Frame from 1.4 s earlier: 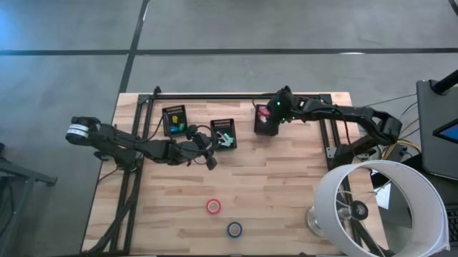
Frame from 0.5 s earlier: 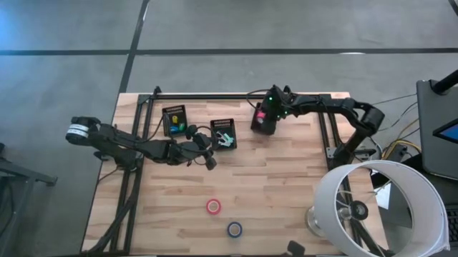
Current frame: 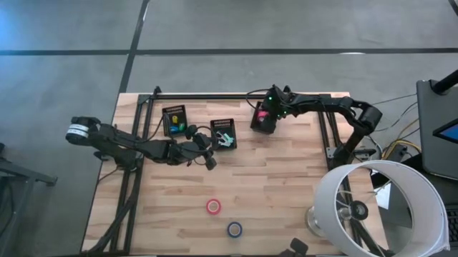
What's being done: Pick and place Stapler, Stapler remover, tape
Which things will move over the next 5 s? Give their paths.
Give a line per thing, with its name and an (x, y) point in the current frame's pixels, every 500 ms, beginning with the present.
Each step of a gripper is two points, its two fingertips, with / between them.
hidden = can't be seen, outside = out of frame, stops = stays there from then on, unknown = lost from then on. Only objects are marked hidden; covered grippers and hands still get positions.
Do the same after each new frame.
red tape roll: (213, 206) (213, 206) (213, 206) (213, 206) (213, 206) (214, 206) (215, 206) (215, 207) (216, 202) (227, 178) (230, 161)
robot's left gripper: (217, 138)/(220, 143) (217, 138)/(220, 143) (217, 138)/(220, 143) (221, 149)/(223, 155) (219, 182)/(218, 188) (215, 202)/(214, 207) (218, 195)/(217, 200) (215, 196)/(214, 204) (217, 199)/(216, 202) (226, 175)/(226, 177) (227, 153)/(228, 155)
robot's right gripper: (265, 119)/(268, 114) (267, 114)/(271, 107) (268, 111)/(272, 105) (255, 134)/(258, 127) (249, 163)/(249, 155) (243, 170)/(243, 161) (245, 172)/(245, 163) (245, 172)/(244, 163) (243, 172)/(242, 163) (240, 171)/(239, 162) (233, 161)/(235, 153)

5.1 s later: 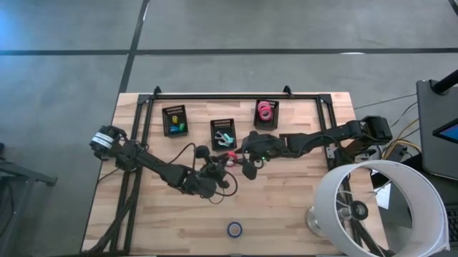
red tape roll: (230, 158) (231, 157) (232, 156) (235, 151) (244, 140) (261, 122) (264, 118) (264, 118) (267, 116) stops
robot's left gripper: (227, 153)/(228, 155) (228, 152)/(229, 154) (229, 152)/(230, 154) (228, 151)/(231, 156) (228, 151)/(231, 156) (229, 152)/(232, 157) (230, 154)/(233, 159) (232, 157)/(234, 163) (232, 157)/(234, 163) (231, 157)/(234, 163) (237, 194)/(237, 200)
robot's right gripper: (233, 161)/(235, 153) (232, 158)/(235, 150) (233, 156)/(234, 151) (234, 155)/(236, 150) (243, 140)/(245, 136) (262, 123)/(264, 119) (263, 118)/(266, 114) (263, 121)/(266, 117) (271, 111)/(275, 105) (260, 125)/(263, 120) (251, 152)/(253, 145)

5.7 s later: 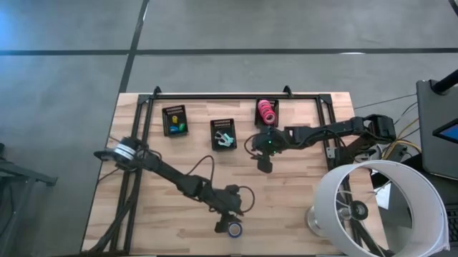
blue tape roll: (235, 229) (235, 229) (235, 229) (236, 228) (236, 226) (236, 227) (235, 228) (237, 225) (238, 206) (239, 182) (239, 176)
robot's left gripper: (242, 216)/(241, 222) (240, 222)/(238, 228) (238, 218)/(237, 224) (238, 216)/(237, 222) (238, 214)/(237, 220) (240, 213)/(238, 222) (237, 217)/(236, 225) (238, 221)/(237, 223) (240, 194)/(240, 197) (238, 170)/(239, 172) (238, 167)/(239, 169)
robot's right gripper: (251, 158)/(252, 151) (257, 162)/(258, 156) (255, 169)/(256, 163) (252, 169)/(252, 162) (252, 169)/(252, 161) (252, 169)/(252, 161) (252, 169)/(252, 161) (252, 168)/(252, 161) (251, 171)/(252, 164) (247, 173)/(247, 167) (245, 173)/(246, 167)

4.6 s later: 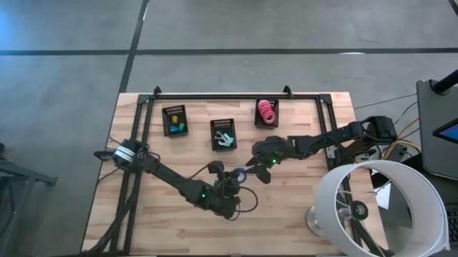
blue tape roll: (239, 176) (239, 176) (239, 175) (240, 169) (241, 165) (242, 166) (245, 162) (260, 145) (267, 124) (264, 119) (263, 119)
robot's left gripper: (238, 168)/(239, 170) (238, 168)/(239, 170) (236, 170)/(237, 172) (237, 162)/(238, 164) (237, 159)/(238, 160) (237, 159)/(240, 162) (237, 160)/(241, 165) (239, 165)/(242, 170) (240, 169)/(244, 174) stops
robot's right gripper: (246, 173)/(246, 167) (245, 173)/(246, 167) (245, 173)/(245, 168) (243, 172)/(244, 167) (243, 171)/(243, 165) (243, 170)/(244, 166) (248, 166)/(248, 162) (261, 151)/(262, 146) (267, 130)/(269, 126) (265, 124)/(267, 120) (265, 124)/(267, 120)

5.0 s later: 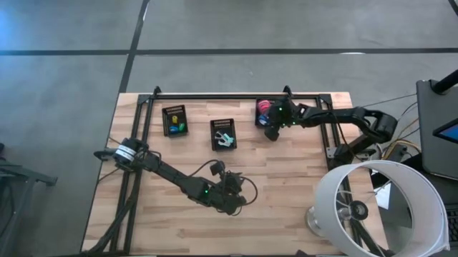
robot's left gripper: (241, 172)/(244, 177) (241, 172)/(244, 177) (240, 174)/(243, 178) (220, 159)/(223, 164) (195, 155)/(197, 158) (192, 173)/(192, 174) (186, 159)/(186, 159) (182, 156)/(182, 156) (182, 159)/(182, 159) stops
robot's right gripper: (265, 124)/(267, 120) (267, 120)/(270, 116) (266, 118)/(270, 113) (262, 129)/(263, 124) (271, 154)/(271, 149) (284, 161)/(283, 156) (289, 161)/(288, 158) (291, 161)/(290, 160) stops

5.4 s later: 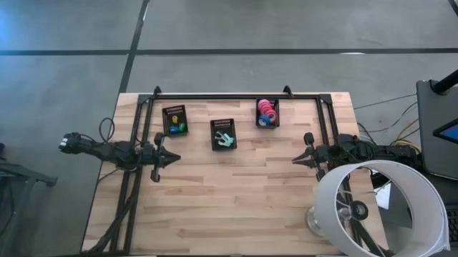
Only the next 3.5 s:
robot's right gripper: (293, 163)/(292, 162) (293, 163)/(292, 162) (293, 163)/(292, 162) (292, 163)/(291, 162) (292, 162)/(291, 161) (290, 159)/(290, 157) (289, 152)/(289, 150) (289, 152)/(289, 151)

